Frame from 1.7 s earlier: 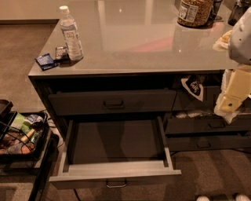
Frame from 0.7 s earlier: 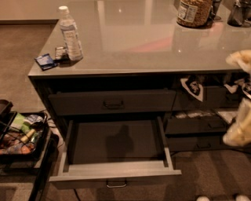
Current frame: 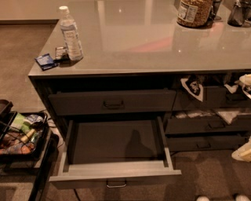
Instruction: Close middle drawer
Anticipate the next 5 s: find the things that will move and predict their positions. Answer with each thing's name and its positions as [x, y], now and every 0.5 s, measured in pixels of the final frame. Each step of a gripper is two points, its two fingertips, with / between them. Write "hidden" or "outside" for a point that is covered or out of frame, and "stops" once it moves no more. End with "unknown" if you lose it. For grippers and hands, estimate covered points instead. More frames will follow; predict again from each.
robot gripper: [240, 79]/[233, 156] [235, 77]/[231, 153] [214, 89]/[221, 160] [195, 104]/[212, 169] [193, 109]/[212, 174] [185, 133]/[209, 193] [182, 147]/[208, 199] [181, 154]/[207, 199] [179, 155]/[203, 199] [176, 155]/[198, 199] [171, 155]/[186, 199]

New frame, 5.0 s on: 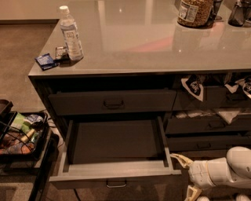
dark gray drawer with metal handle: [115, 153] [115, 153] [115, 153] [115, 153] [115, 153] [115, 152] [115, 150] [115, 144] [115, 144] [115, 143] [115, 139]
robot gripper: [171, 155]/[186, 199] [170, 164]/[176, 193] [169, 172]/[171, 185] [168, 178]/[168, 180] [164, 180]/[164, 182] [160, 180]/[160, 182] [156, 178]/[156, 180] [151, 169]/[151, 171] [148, 170]/[148, 172] [141, 167]/[141, 169] [137, 161]/[137, 163]

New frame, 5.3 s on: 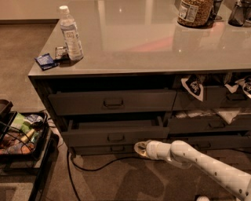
robot gripper: [135, 146]/[135, 148] [134, 142]/[134, 144] [135, 139]/[135, 141] [137, 132]/[137, 134] [138, 132]/[138, 133] [138, 132]/[138, 133] [138, 132]/[138, 133] [137, 130]/[138, 141] [137, 129]/[139, 150] [136, 128]/[139, 152] [136, 128]/[138, 153]

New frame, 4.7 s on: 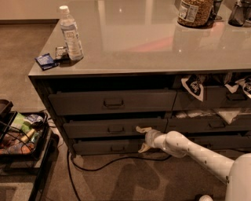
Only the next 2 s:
robot gripper: [136, 128]/[138, 152] [136, 128]/[138, 153] [136, 128]/[140, 157] [138, 133]/[143, 166] [140, 146]/[148, 181]

